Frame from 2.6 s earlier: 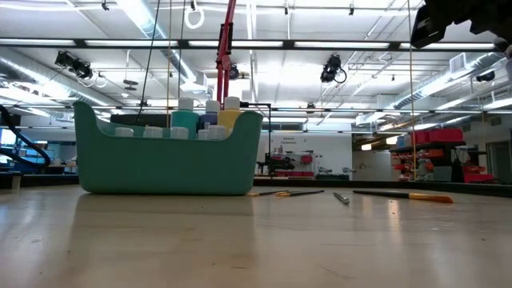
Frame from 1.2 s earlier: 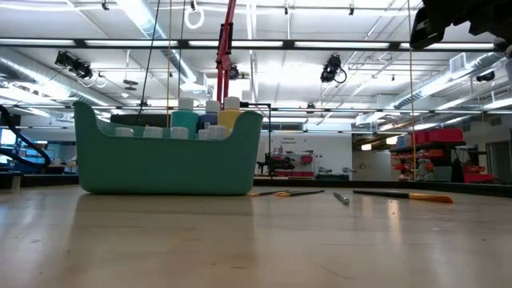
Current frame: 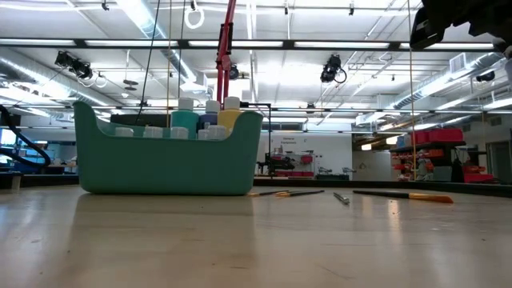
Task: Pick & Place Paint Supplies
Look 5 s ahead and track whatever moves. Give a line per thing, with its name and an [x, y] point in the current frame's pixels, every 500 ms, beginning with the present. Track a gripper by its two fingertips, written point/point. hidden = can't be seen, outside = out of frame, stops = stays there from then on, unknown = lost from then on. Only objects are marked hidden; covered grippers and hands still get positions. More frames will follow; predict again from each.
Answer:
large black paintbrush with gold ferrule: hidden hidden hidden hidden hidden hidden hidden hidden hidden [10, 209] [43, 207]
robot's left gripper: outside outside outside outside outside outside outside outside outside outside [37, 229]/[40, 230]
robot's right gripper: outside outside outside outside outside outside outside outside outside outside/[372, 12] [282, 4]/[266, 21]

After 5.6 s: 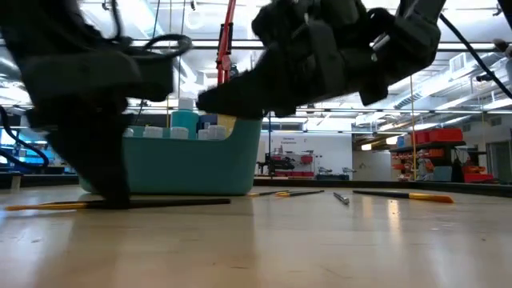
large black paintbrush with gold ferrule: [118, 205] [175, 202] [188, 201] [193, 197] [209, 194] [235, 168] [262, 126] hidden hidden hidden hidden
robot's left gripper: [120, 215]/[121, 216] [171, 208]/[173, 209] [187, 203]/[188, 203] [197, 198]/[199, 197] [202, 194]/[204, 193] [206, 172]/[215, 164] [239, 87]/[248, 80] [279, 25]/[289, 15] outside outside outside
robot's right gripper: [204, 99]/[198, 106] [211, 180]/[206, 179] [220, 198]/[215, 196] [229, 213]/[227, 212] [231, 208]/[230, 208] [256, 190]/[255, 190] [315, 80]/[313, 82] outside outside outside outside

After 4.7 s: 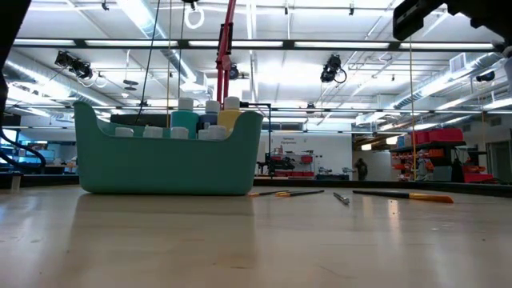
large black paintbrush with gold ferrule: hidden hidden [397, 9] [393, 20] [393, 26] hidden hidden hidden hidden hidden hidden
robot's left gripper: outside outside outside [393, 3]/outside [390, 7]/outside outside outside outside outside outside outside
robot's right gripper: outside outside [388, 4]/[373, 21] [376, 17]/[374, 20] [377, 15]/[375, 18] outside outside outside outside outside/[419, 13] [370, 32]/[353, 35]

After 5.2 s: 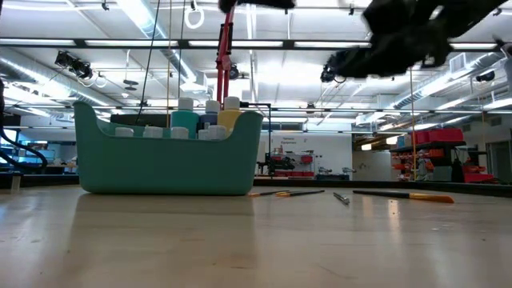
black brush with silver ferrule: [341, 198] [341, 198] [341, 198] [339, 198] [336, 198] [330, 198] [330, 198] [326, 192] [303, 187] [232, 200] [176, 210]
thin black paintbrush with gold tip: [301, 194] [301, 194] [301, 194] [301, 194] [301, 194] [301, 194] [301, 194] [304, 194] [323, 195] [362, 196] [394, 198]
robot's left gripper: [296, 3]/outside [252, 20]/[257, 13] [233, 18]/[237, 12] [232, 19]/[236, 12] [232, 18]/[237, 12] [232, 18]/[237, 10] [233, 11]/[238, 1] [233, 5]/outside [236, 1]/outside outside [248, 34]/[252, 18]
robot's right gripper: [352, 72]/[337, 75] [341, 142]/[326, 146] [342, 187]/[327, 187] [346, 196]/[329, 194] [347, 210]/[337, 210] [332, 201]/[321, 200] [305, 214]/[294, 213] [295, 217]/[291, 217] [292, 122]/[291, 123] outside [325, 24]/[309, 36]

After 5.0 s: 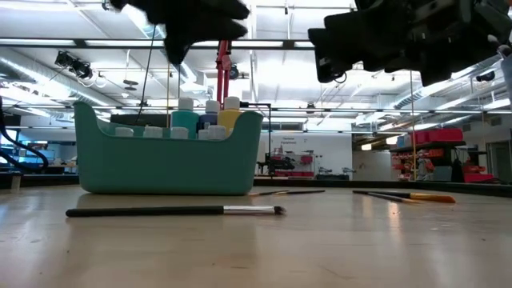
black brush with silver ferrule: [176, 210] [176, 210] [176, 210] [176, 210] [182, 212] [178, 214] [173, 216] [159, 202] [184, 42] hidden hidden
robot's left gripper: [248, 34]/[252, 18] [281, 123]/[288, 116] [257, 172]/[263, 167] [241, 200]/[247, 197] [271, 243]/[279, 247] [261, 268]/[268, 274] [256, 278]/[257, 279] [269, 212]/[270, 213] [283, 65]/[284, 64] outside outside
robot's right gripper: [325, 24]/[309, 36] [308, 21]/[293, 34] [308, 21]/[294, 35] [309, 20]/[294, 34] [309, 16]/[294, 27] [308, 11]/[294, 14] [304, 0]/[292, 3] [301, 6]/[289, 10] [290, 82]/[282, 84] outside/[272, 12] outside

